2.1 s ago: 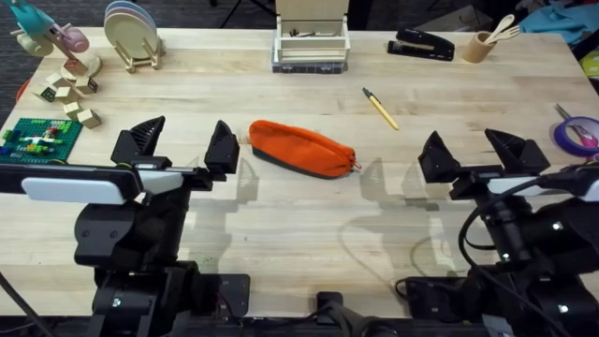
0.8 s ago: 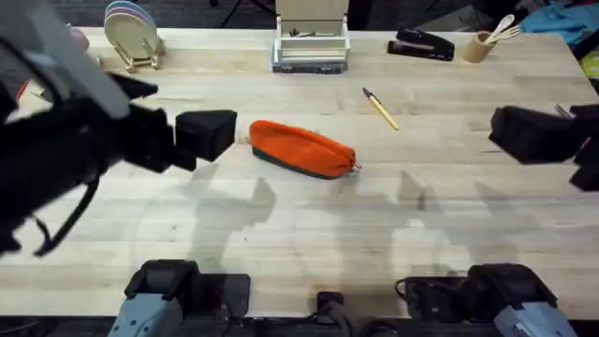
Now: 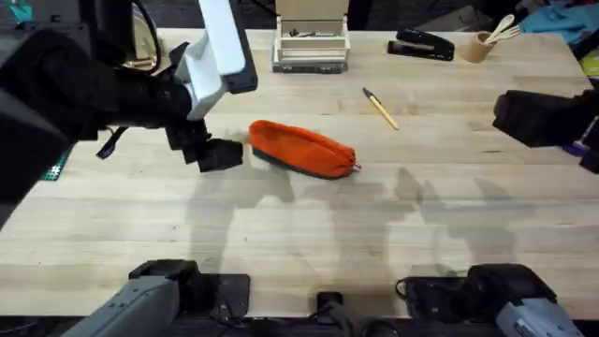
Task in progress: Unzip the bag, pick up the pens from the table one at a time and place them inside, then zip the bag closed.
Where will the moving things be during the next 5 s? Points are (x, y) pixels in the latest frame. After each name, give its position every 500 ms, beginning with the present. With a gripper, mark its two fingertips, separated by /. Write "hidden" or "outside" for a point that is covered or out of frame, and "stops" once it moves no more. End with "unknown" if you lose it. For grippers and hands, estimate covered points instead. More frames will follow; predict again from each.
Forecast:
robot's left gripper: (229, 90)/(244, 141) (230, 79)/(244, 126) (238, 88)/(247, 133) (259, 100)/(264, 141) (264, 102)/(268, 142) (265, 123)/(265, 124) stops
robot's right gripper: (505, 93)/(579, 91) (505, 93)/(579, 91) (505, 93)/(579, 91) (505, 92)/(579, 91) (505, 92)/(579, 91) (505, 92)/(579, 91) (497, 97)/(567, 95) (461, 127)/(513, 123) (462, 123)/(510, 127) (429, 144)/(467, 161) (405, 150)/(434, 165)

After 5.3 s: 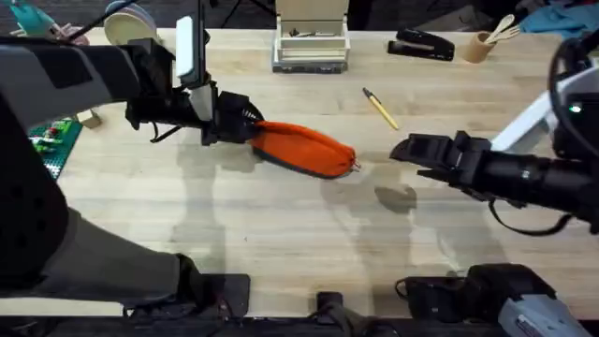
orange zippered pouch: (301, 150) (301, 150) (301, 150) (301, 150) (299, 150) (295, 150) (292, 151) (288, 148) (283, 145) (285, 143) (292, 143)
robot's right gripper: (393, 150)/(420, 167) (360, 147)/(386, 161) (343, 147)/(367, 162) (340, 154)/(353, 162) (344, 158)/(344, 159) (348, 148)/(348, 148) (333, 147)/(333, 147) (309, 145)/(309, 145) (290, 142)/(290, 142) (280, 128)/(287, 127) (316, 53)/(362, 53)

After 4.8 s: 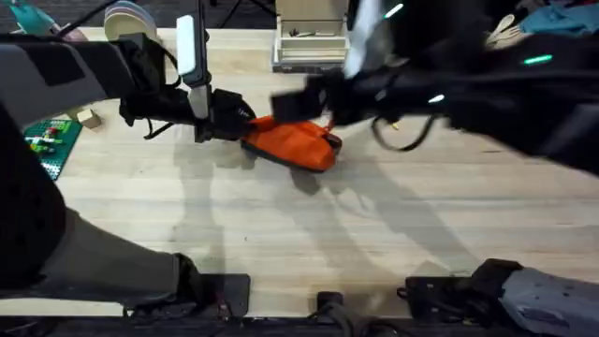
robot's right gripper: (276, 106)/(319, 99) (405, 36)/(450, 45) (402, 46)/(447, 56) (356, 90)/(394, 104) (335, 108)/(374, 119) (340, 110)/(380, 120) (322, 117)/(359, 125) (316, 126)/(340, 132) (322, 128)/(332, 130) stops

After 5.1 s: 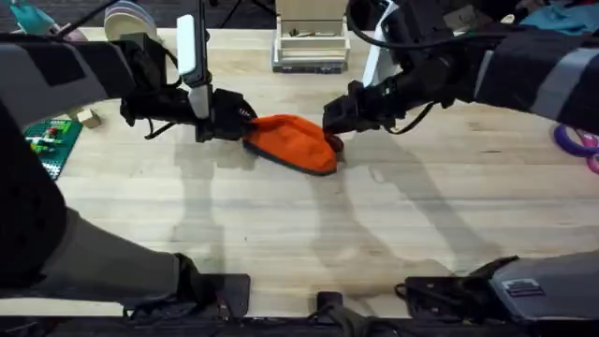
robot's left gripper: (259, 121)/(259, 121) (261, 121)/(261, 121) (259, 122)/(259, 122) (259, 122)/(259, 122) (258, 122)/(258, 122) (256, 121)/(256, 121) (260, 119)/(260, 119) (261, 119)/(261, 119) (263, 95)/(267, 136) (248, 86)/(253, 133) (241, 108)/(246, 156)
robot's right gripper: (325, 126)/(329, 126) (330, 115)/(331, 115) (300, 103)/(300, 103) (291, 111)/(291, 111) (271, 111)/(271, 111) (254, 101)/(254, 101) (214, 81)/(214, 81) (282, 60)/(323, 45) (302, 79)/(345, 57) (304, 84)/(347, 58) (316, 113)/(348, 74)

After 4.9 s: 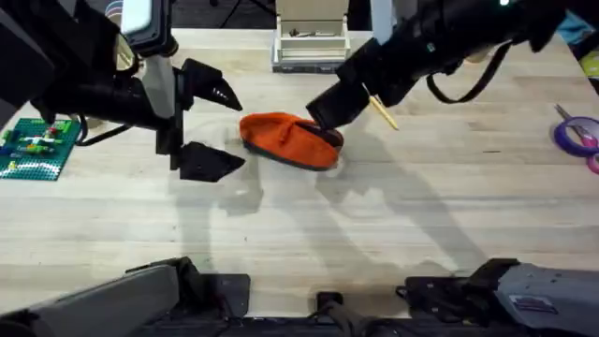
robot's right gripper: (314, 110)/(350, 78) (312, 110)/(339, 66) (313, 110)/(318, 100) (314, 106)/(315, 106) (305, 120)/(305, 120) (305, 120)/(306, 120) (305, 124)/(305, 124) (305, 124)/(305, 124) (297, 142)/(315, 112) (312, 106)/(336, 65) (390, 52)/(431, 29)

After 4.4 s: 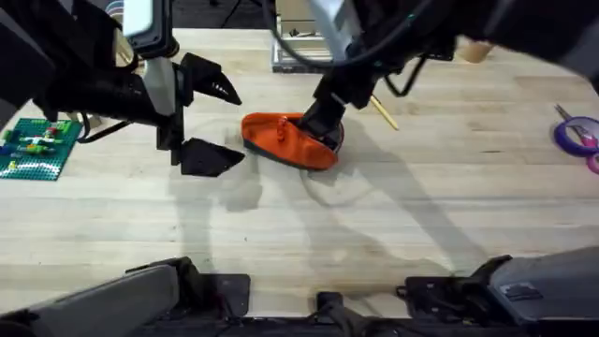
yellow pen with black tip: (380, 109) (380, 109) (380, 109) (380, 109) (380, 109) (390, 99) (405, 73) (385, 87) (343, 130) (322, 139) (315, 139)
robot's right gripper: (303, 120)/(324, 82) (376, 58)/(415, 32) (383, 80)/(417, 66) (372, 104)/(402, 93) (367, 113)/(397, 102) (387, 109)/(387, 109) (412, 74)/(413, 73) (398, 70)/(398, 70) (357, 150)/(357, 150) (345, 156)/(345, 156) (341, 148)/(341, 147)

